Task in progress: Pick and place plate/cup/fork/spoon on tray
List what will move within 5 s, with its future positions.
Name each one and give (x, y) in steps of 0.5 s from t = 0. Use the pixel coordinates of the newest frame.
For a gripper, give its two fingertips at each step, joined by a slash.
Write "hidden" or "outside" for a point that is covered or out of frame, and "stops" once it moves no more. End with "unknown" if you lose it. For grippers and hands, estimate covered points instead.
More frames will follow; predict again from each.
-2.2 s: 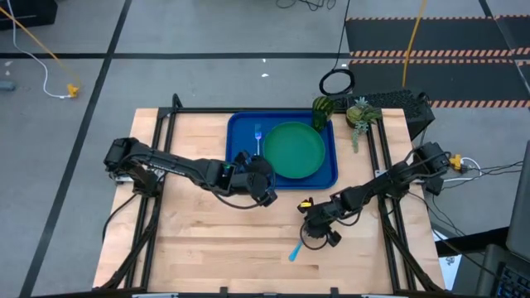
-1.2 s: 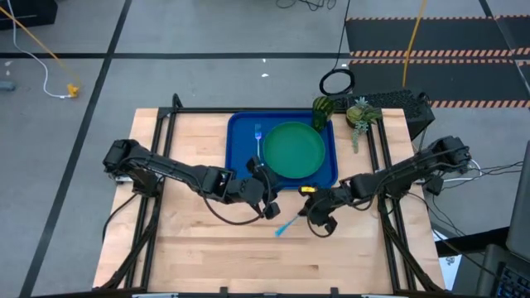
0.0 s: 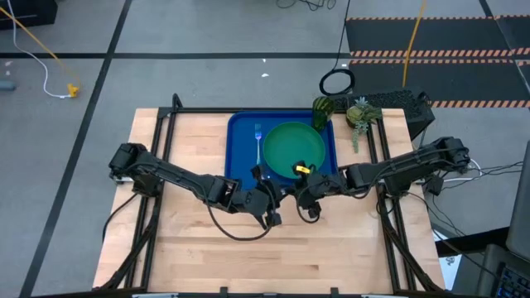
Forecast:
spoon with light blue handle: (282, 192) hidden hidden hidden hidden hidden hidden (251, 143) (244, 144) stops
robot's left gripper: (287, 186)/(289, 193) (281, 183)/(283, 189) (281, 181)/(283, 187) (282, 179)/(284, 185) (283, 179)/(284, 184) (283, 183)/(284, 183) (270, 170)/(270, 170) (246, 140)/(246, 140) (238, 142)/(239, 142) stops
robot's right gripper: (284, 189)/(284, 189) (284, 184)/(284, 184) (285, 184)/(284, 184) (285, 183)/(285, 183) (285, 183)/(285, 183) (285, 184)/(285, 182) (302, 170)/(302, 165) (316, 164)/(316, 158) stops

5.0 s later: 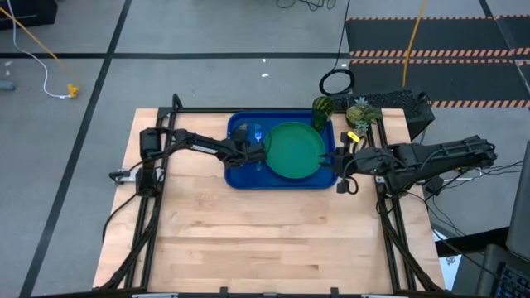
robot's left gripper: (241, 141)/(242, 141) (240, 144)/(243, 144) (241, 141)/(243, 141) (242, 134)/(245, 136) (237, 147)/(240, 149) (249, 167)/(251, 170) (254, 172)/(255, 175) (253, 167)/(254, 170) stops
robot's right gripper: (319, 162)/(319, 156) (319, 162)/(319, 156) (319, 162)/(320, 156) (318, 163)/(318, 157) (316, 180)/(316, 175) (326, 189)/(326, 189) (323, 188)/(323, 188) (322, 180)/(322, 180) (322, 181)/(322, 181) (325, 184)/(325, 184) (332, 181)/(332, 181)

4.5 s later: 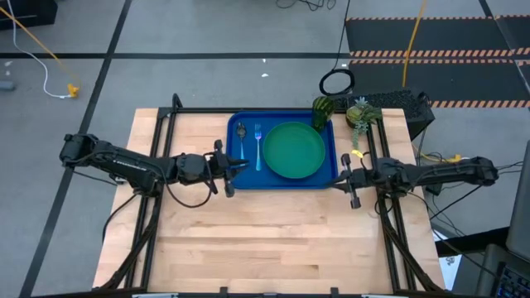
robot's left gripper: (250, 162)/(251, 165) (250, 164)/(251, 167) (250, 164)/(251, 167) (250, 164)/(251, 167) (248, 175)/(249, 178) (239, 187)/(238, 190) (228, 187)/(227, 191) (219, 184)/(219, 187) (216, 179)/(215, 182) (209, 175)/(208, 179) (205, 171)/(205, 174)
robot's right gripper: (325, 184)/(325, 184) (332, 181)/(332, 181) stops

